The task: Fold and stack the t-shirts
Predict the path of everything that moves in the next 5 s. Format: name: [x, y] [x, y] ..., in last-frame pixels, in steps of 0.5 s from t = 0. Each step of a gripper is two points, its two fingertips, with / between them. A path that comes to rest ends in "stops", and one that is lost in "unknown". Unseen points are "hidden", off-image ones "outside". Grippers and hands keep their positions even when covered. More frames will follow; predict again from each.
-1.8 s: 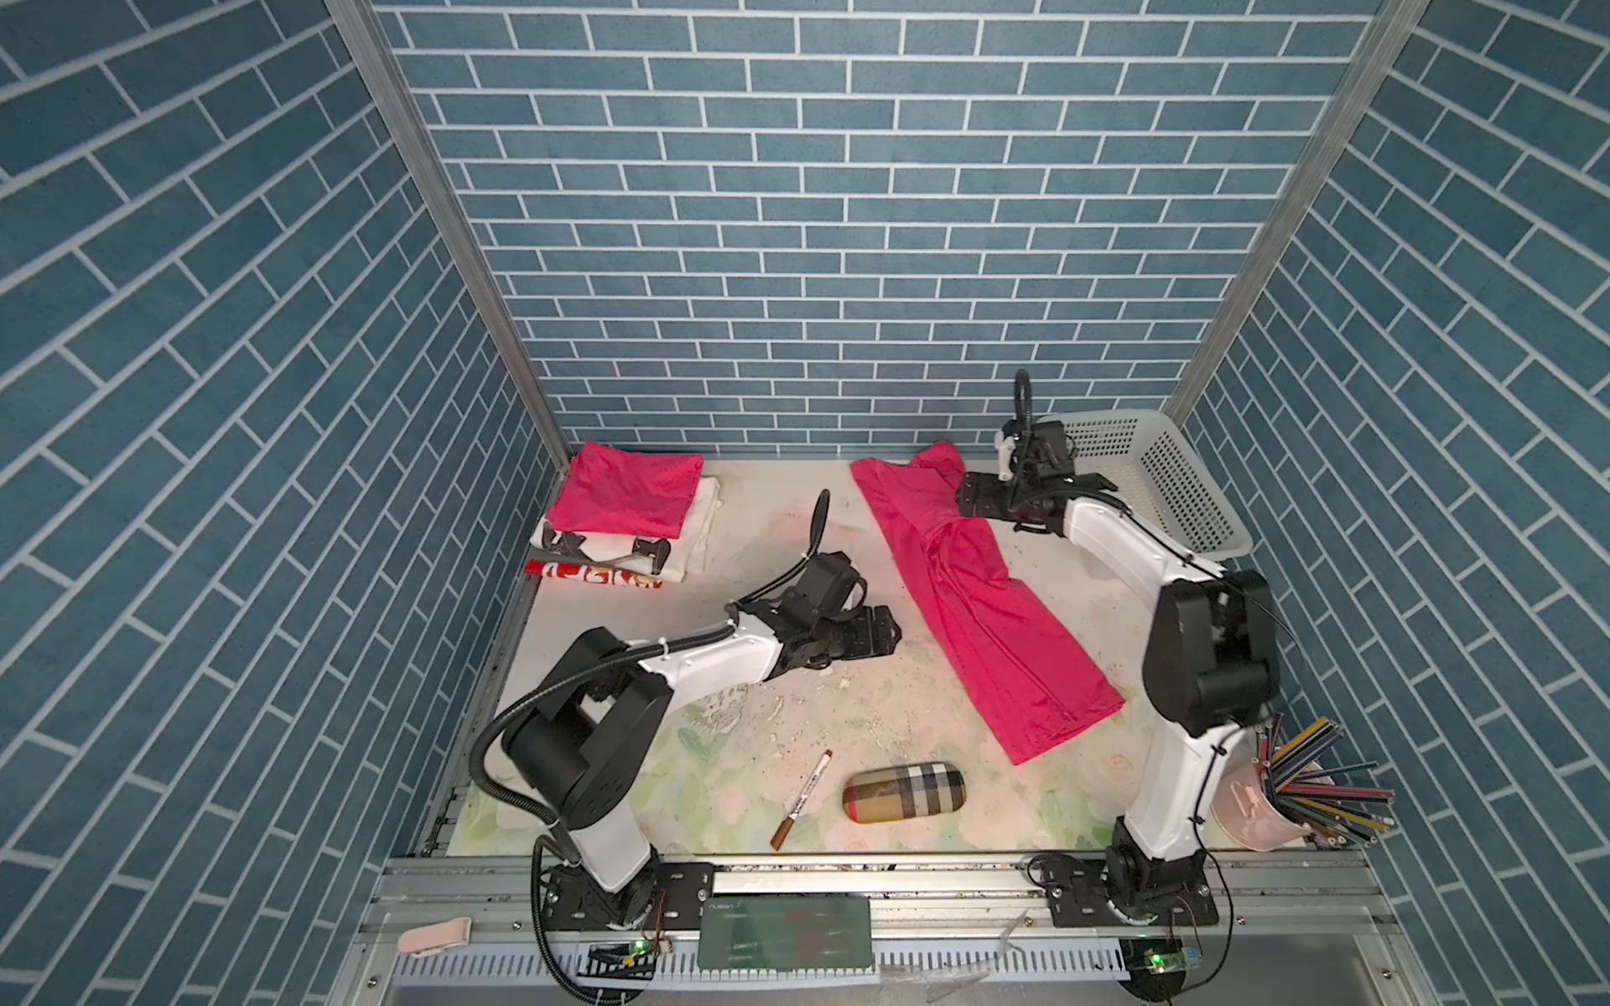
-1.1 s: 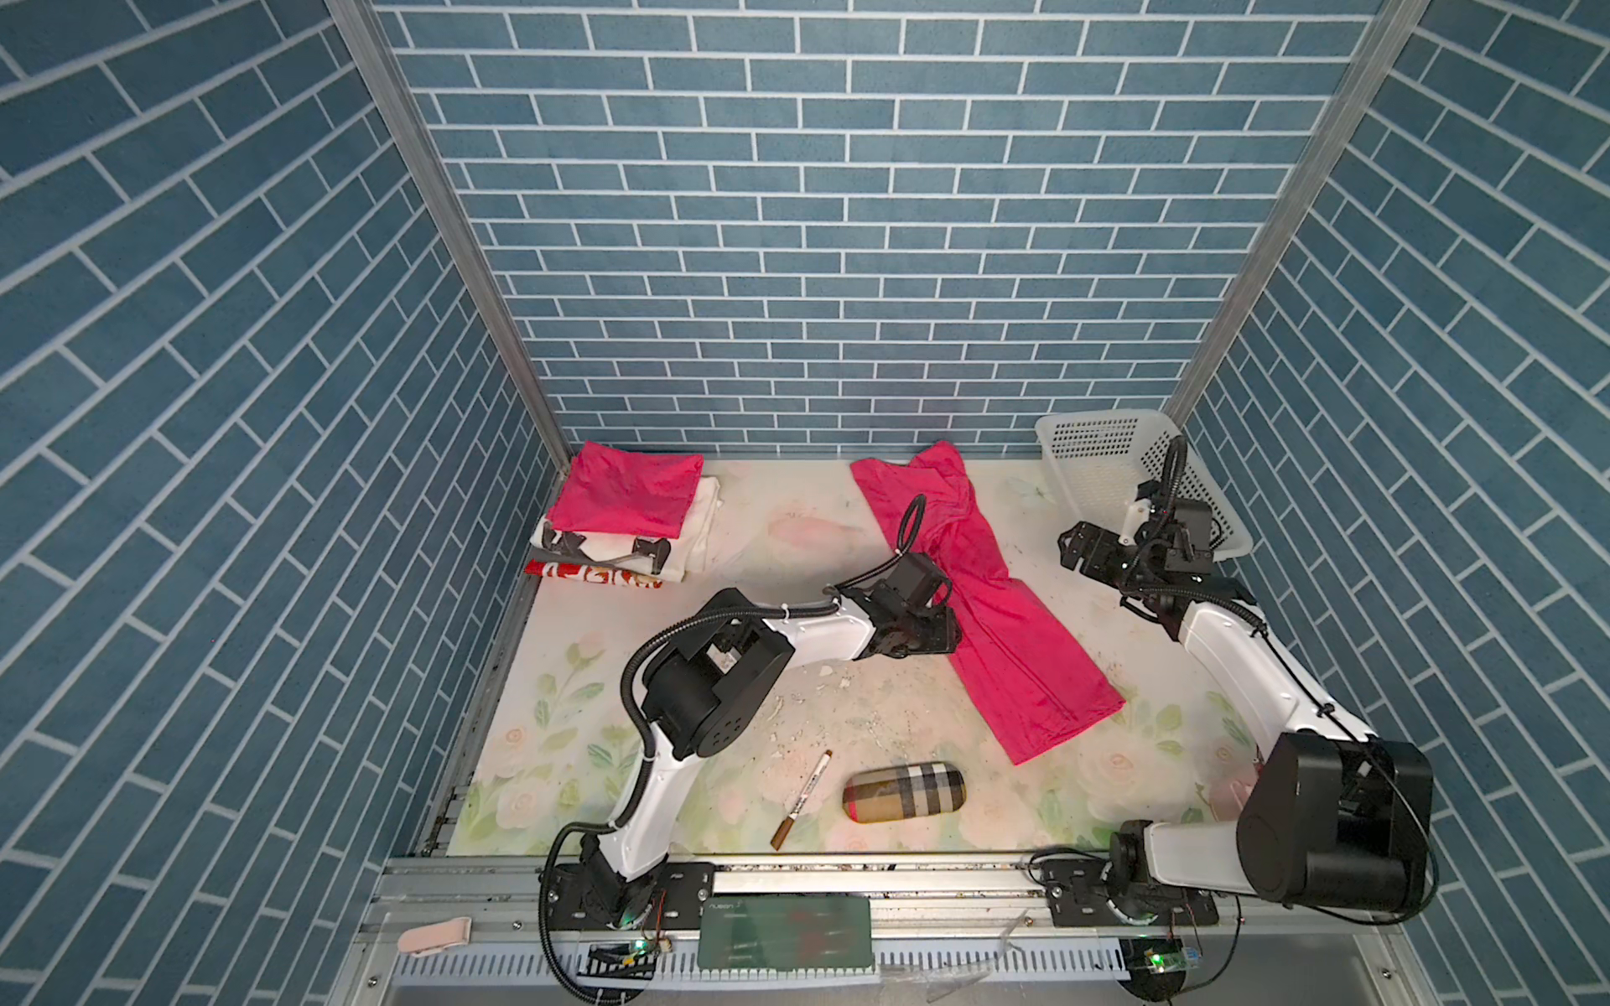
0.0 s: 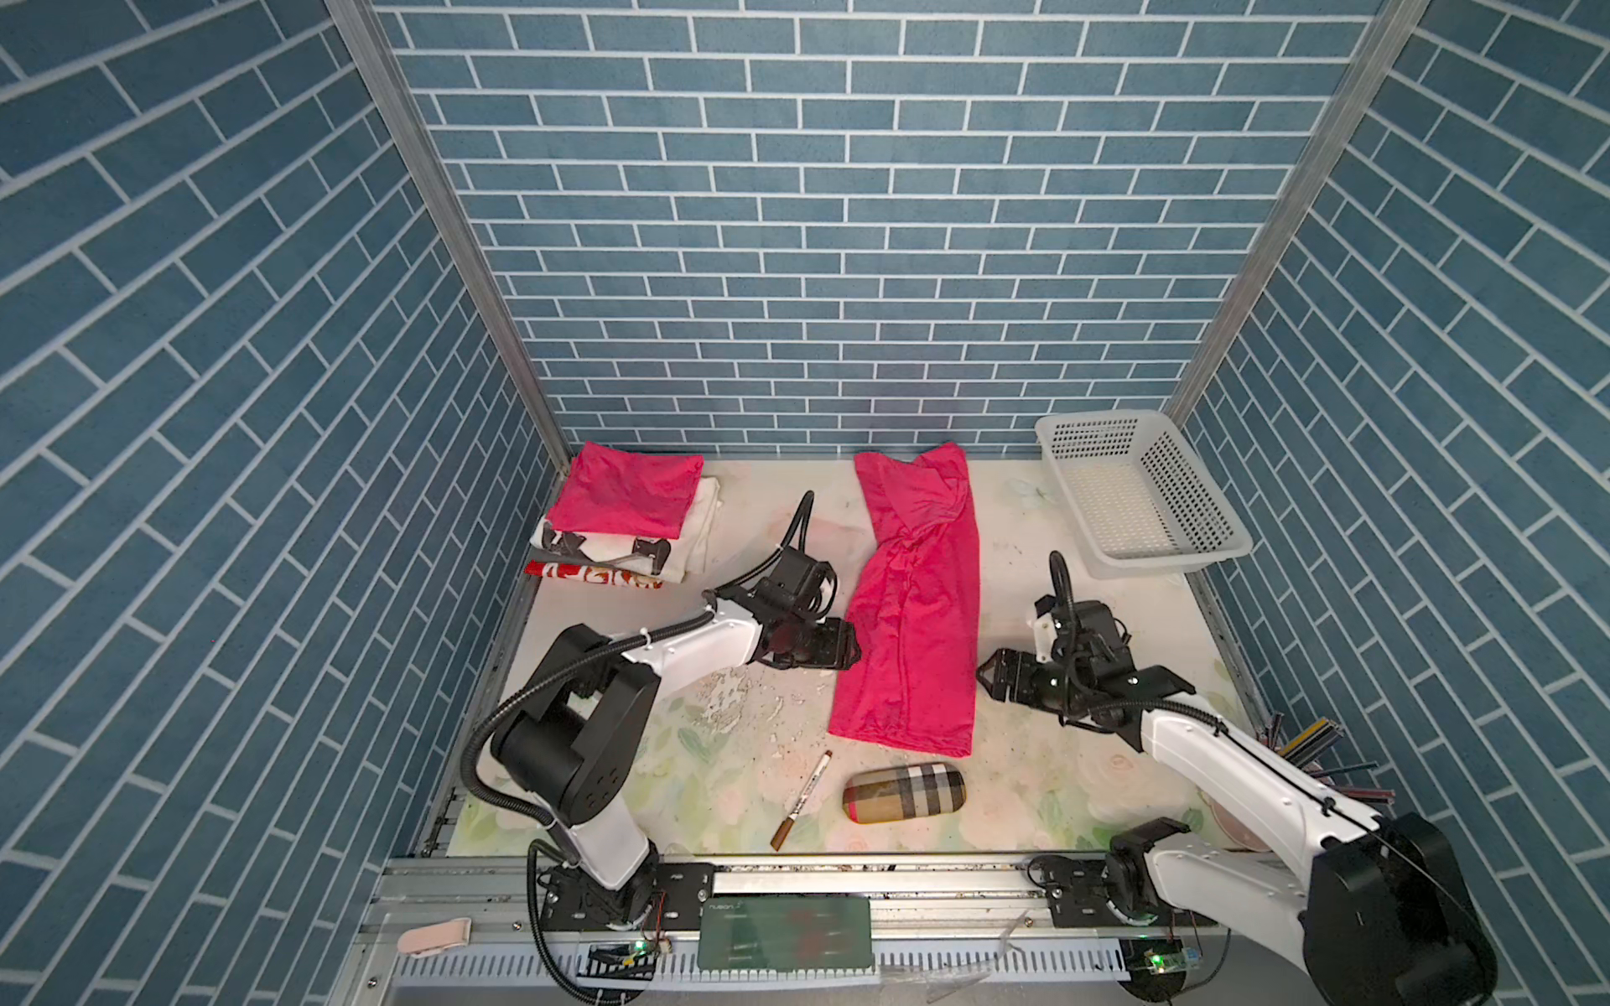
pink t-shirt: [916, 606] [916, 606] [916, 606] [916, 600] [928, 591] [926, 594] [926, 568] stops
robot's left gripper: [827, 653]/[860, 654] [825, 707]/[860, 705] [828, 718]/[843, 718] [846, 728]/[846, 728] [869, 694]/[869, 694] [873, 694]/[874, 694] [872, 591]/[873, 591] [870, 559]/[871, 558] [870, 556]/[871, 556] [851, 552]/[887, 535] [892, 599]/[917, 575]
robot's right gripper: [978, 672]/[1020, 685] [954, 740]/[984, 753] [953, 739]/[964, 746] [968, 735]/[968, 735] [1003, 686]/[1003, 687] [1014, 692]/[1014, 692] [999, 602]/[999, 602] [982, 559]/[982, 559] [975, 554]/[978, 555] [965, 548]/[990, 560] [928, 568]/[951, 585]

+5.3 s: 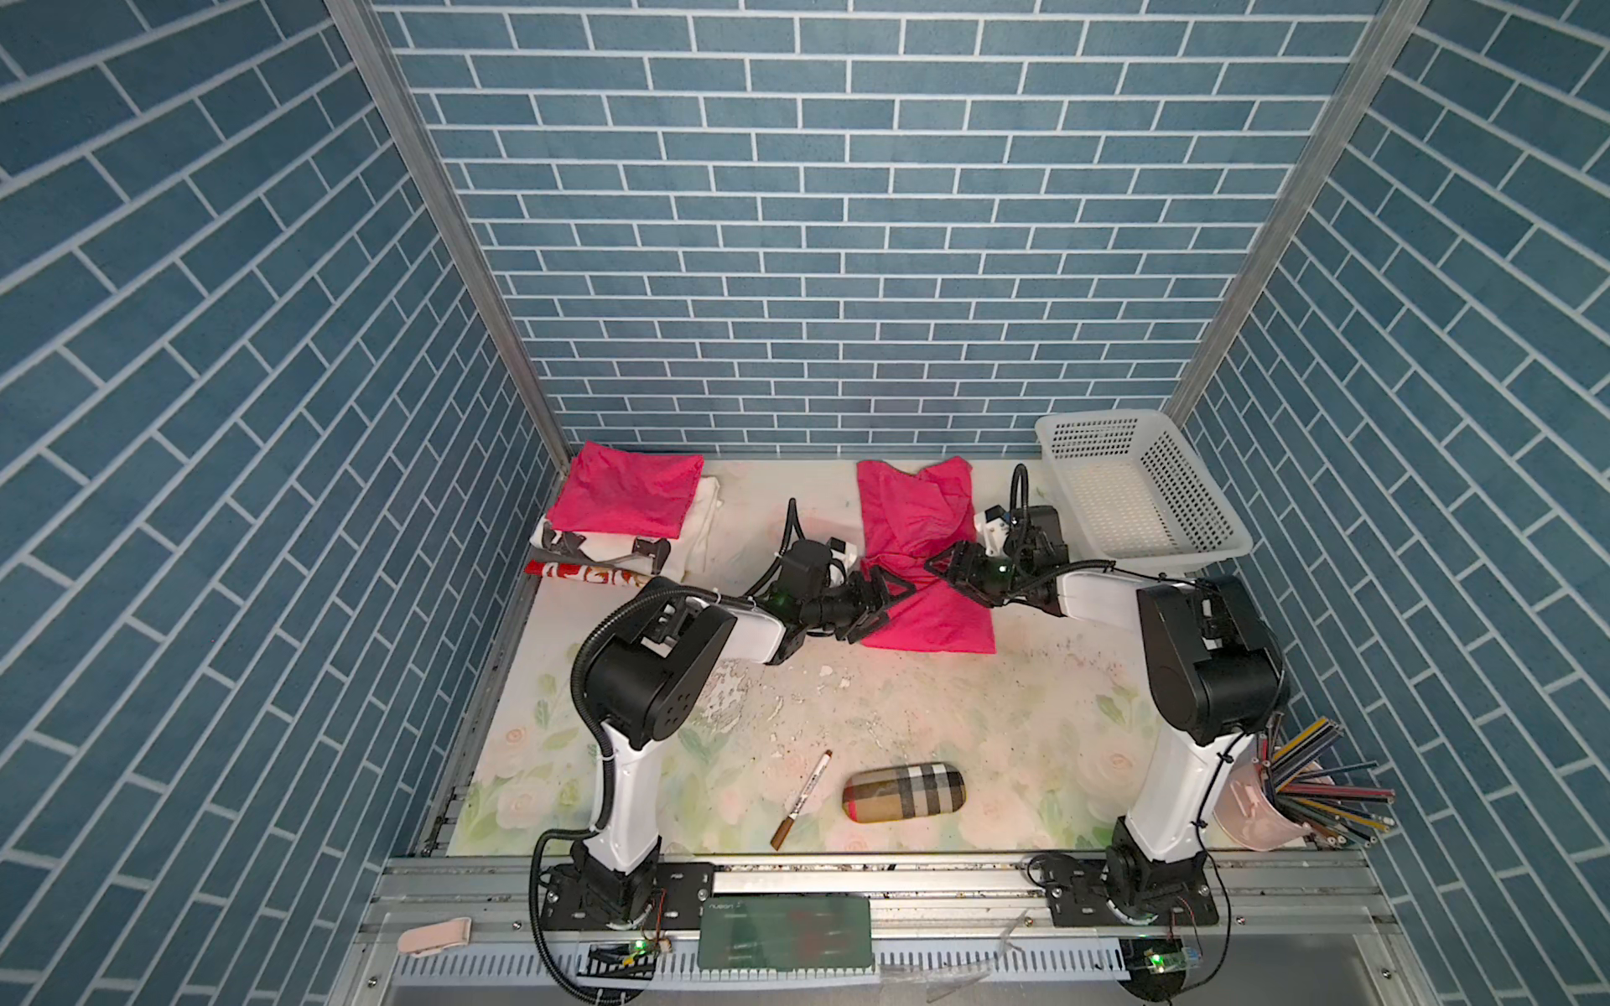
robot's left gripper: [888, 615]/[912, 589] [881, 624]/[906, 599] [871, 584]/[904, 566] [828, 636]/[869, 622] [836, 651]/[878, 636] [844, 665]/[882, 645] [853, 670]/[890, 647] [873, 667]/[903, 648] [888, 657]/[894, 654] [891, 629]/[891, 629] [875, 650]/[875, 650]
robot's right gripper: [925, 564]/[946, 582] [921, 526]/[939, 546] [962, 515]/[985, 538] [986, 655]/[1014, 672] [986, 658]/[987, 659] [999, 598]/[999, 598] [1014, 652]/[1014, 652] [1005, 643]/[1026, 660] [1008, 653]/[1008, 653] [1018, 617]/[1018, 617] [1022, 647]/[1022, 647]

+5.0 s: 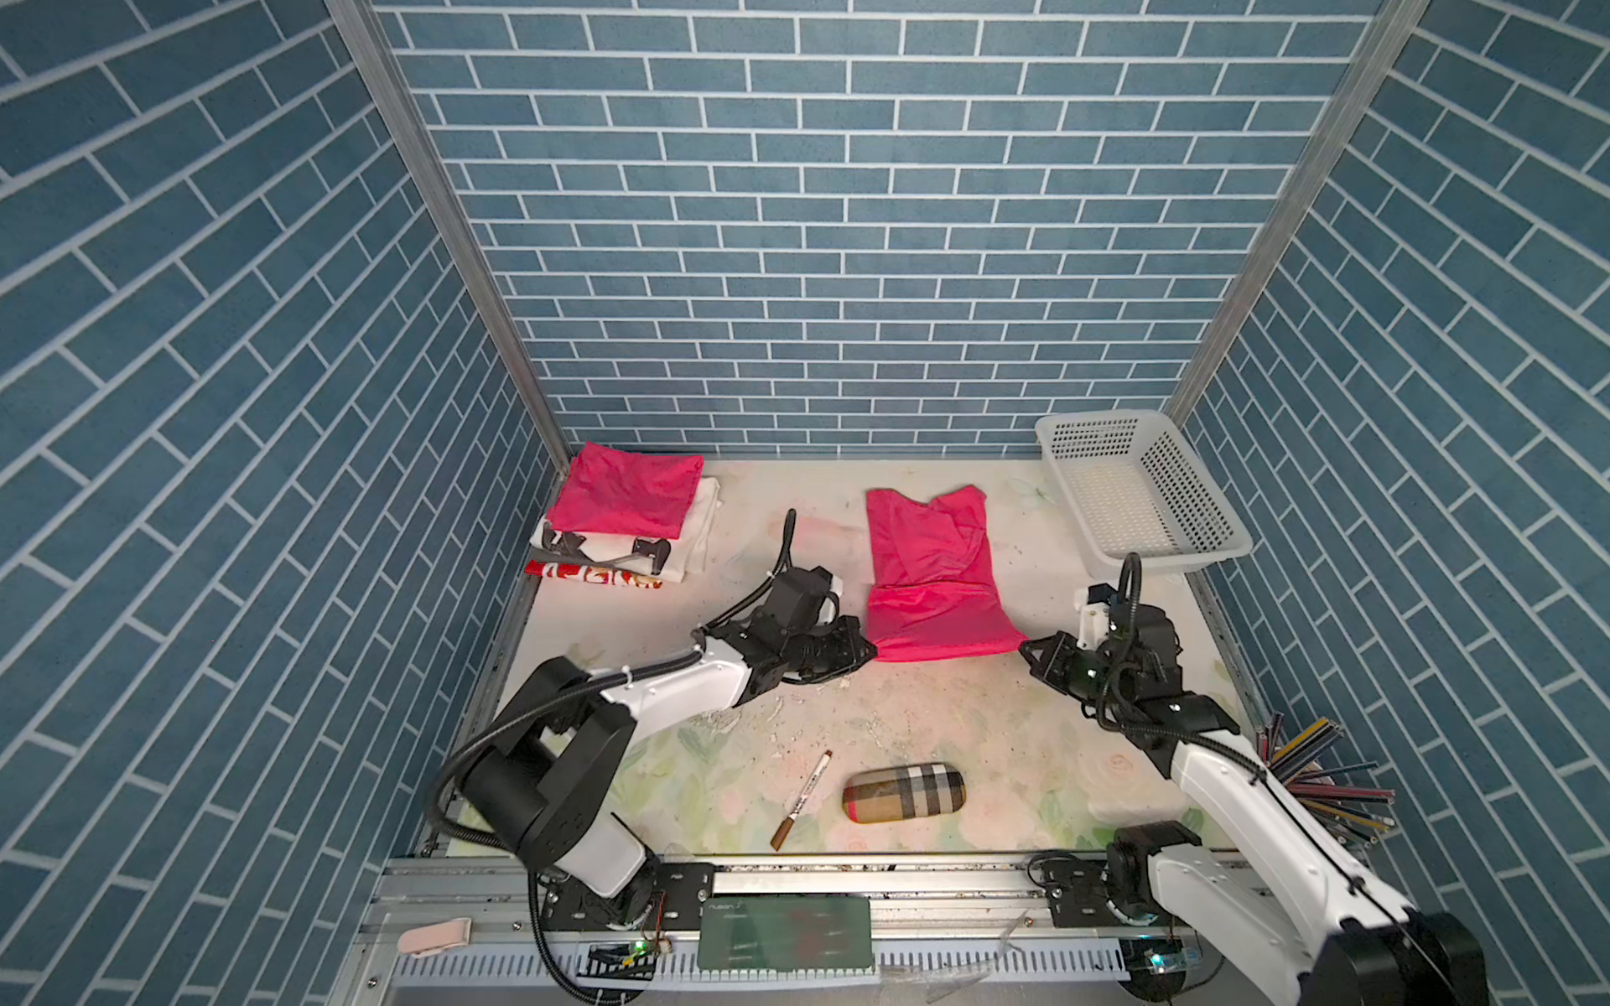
robot's left gripper: [875, 650]/[875, 650] [871, 608]/[871, 608] [880, 545]/[881, 545] [878, 521]/[879, 521] [869, 507]/[897, 484] [897, 528]/[925, 507] [888, 594]/[915, 571] [875, 540]/[912, 527] [835, 485]/[882, 484] [856, 523]/[898, 521] [863, 552]/[898, 555]
robot's right gripper: [1022, 647]/[1022, 647] [1011, 623]/[1011, 623] [1010, 549]/[1010, 549] [990, 524]/[990, 524] [980, 491]/[991, 502] [986, 528]/[1003, 545] [950, 587]/[967, 605] [977, 508]/[1003, 526] [981, 534]/[1000, 544] stops

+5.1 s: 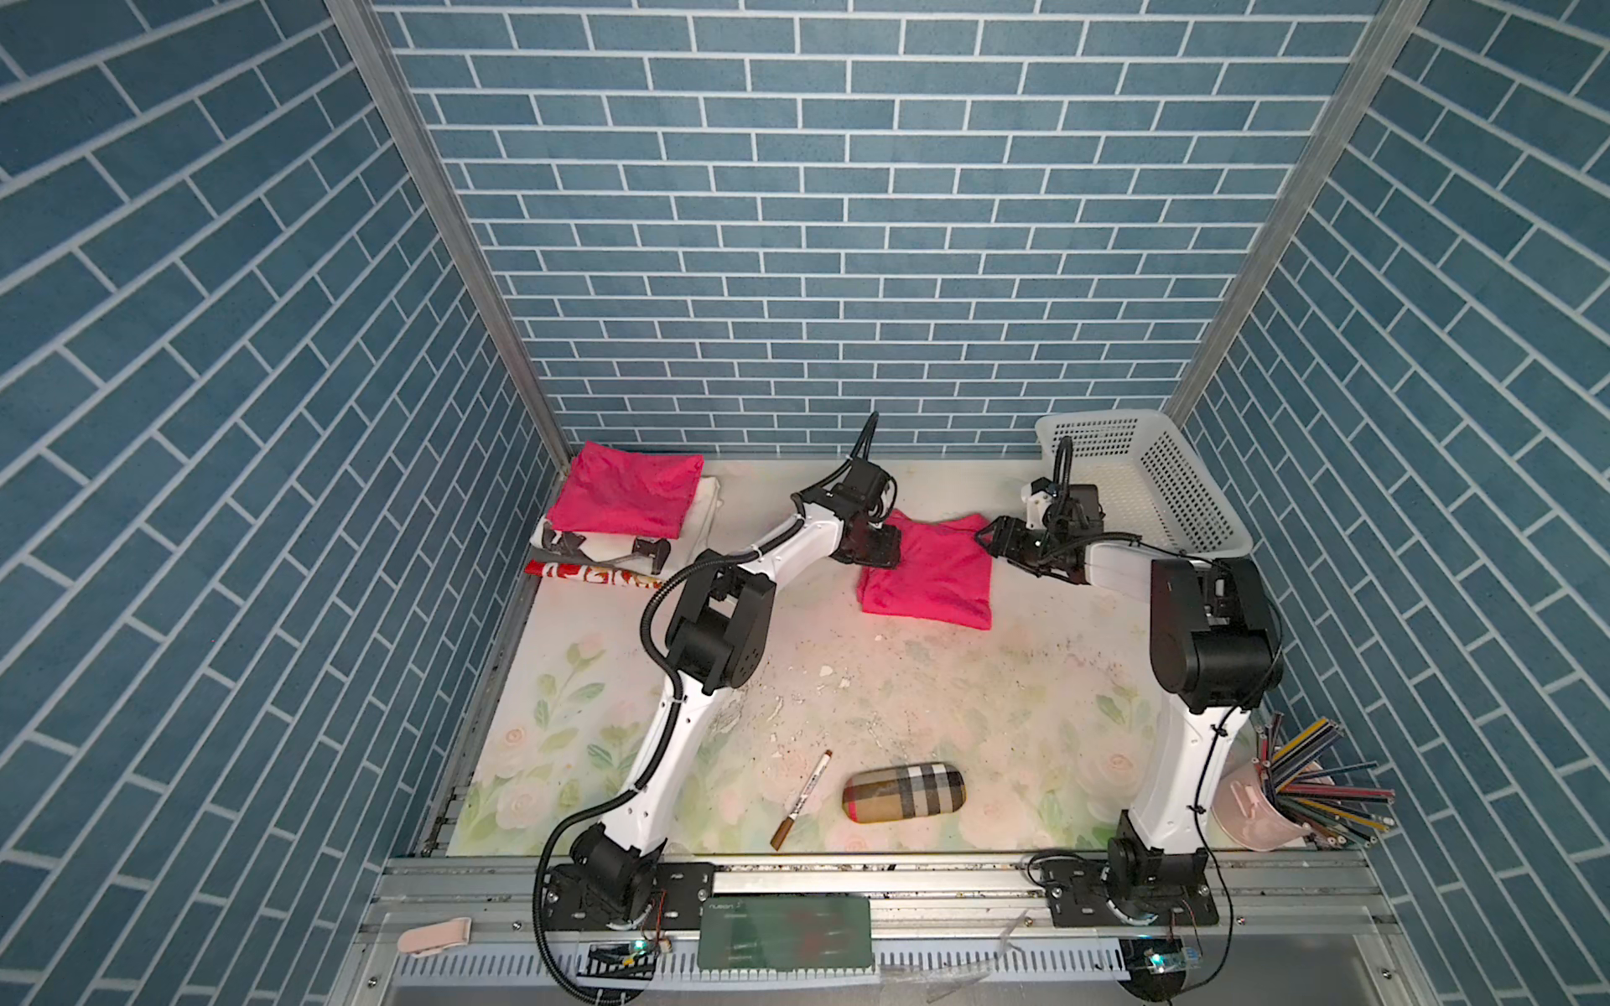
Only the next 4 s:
pink t-shirt: [928, 568] [899, 563] [804, 537] [715, 500] [657, 473] [634, 483] stops
robot's left gripper: [870, 554]/[898, 557] [867, 547]/[869, 548] [794, 498]/[795, 500] [677, 440]/[679, 442] [624, 442]/[627, 444] [558, 459]/[604, 467] [542, 417]/[604, 415] [591, 613]/[645, 596] [634, 594]/[688, 592]
robot's right gripper: [974, 535]/[998, 547] [989, 522]/[1017, 536] [943, 539]/[976, 548] [884, 577]/[919, 579] [854, 577]/[890, 578] [855, 593]/[894, 594] [1028, 571]/[1087, 589] [1087, 612]/[1152, 627] [1087, 596]/[1154, 604]

